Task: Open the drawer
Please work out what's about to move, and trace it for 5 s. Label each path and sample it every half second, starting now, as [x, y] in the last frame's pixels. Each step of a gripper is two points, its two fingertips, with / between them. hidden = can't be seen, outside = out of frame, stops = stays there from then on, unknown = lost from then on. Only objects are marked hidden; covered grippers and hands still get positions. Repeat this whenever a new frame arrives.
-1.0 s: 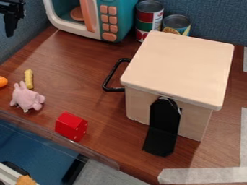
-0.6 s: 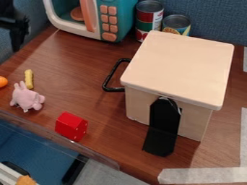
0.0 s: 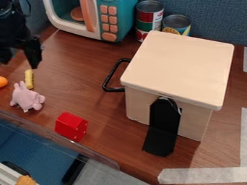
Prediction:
wooden drawer with red front and black handle: [164, 81] [164, 81] [164, 81] [164, 81] [164, 81] [154, 79] [144, 77] [133, 75] [119, 73] [112, 71] [112, 71]
black robot gripper: [4, 64]/[34, 69] [43, 65]/[72, 68] [79, 74]/[107, 78] [90, 79]/[116, 81] [96, 86]/[117, 88] [88, 84]/[105, 85] [81, 81]/[93, 83] [74, 79]/[82, 80] [60, 76]/[68, 77] [50, 71]/[64, 74] [33, 58]/[59, 62]

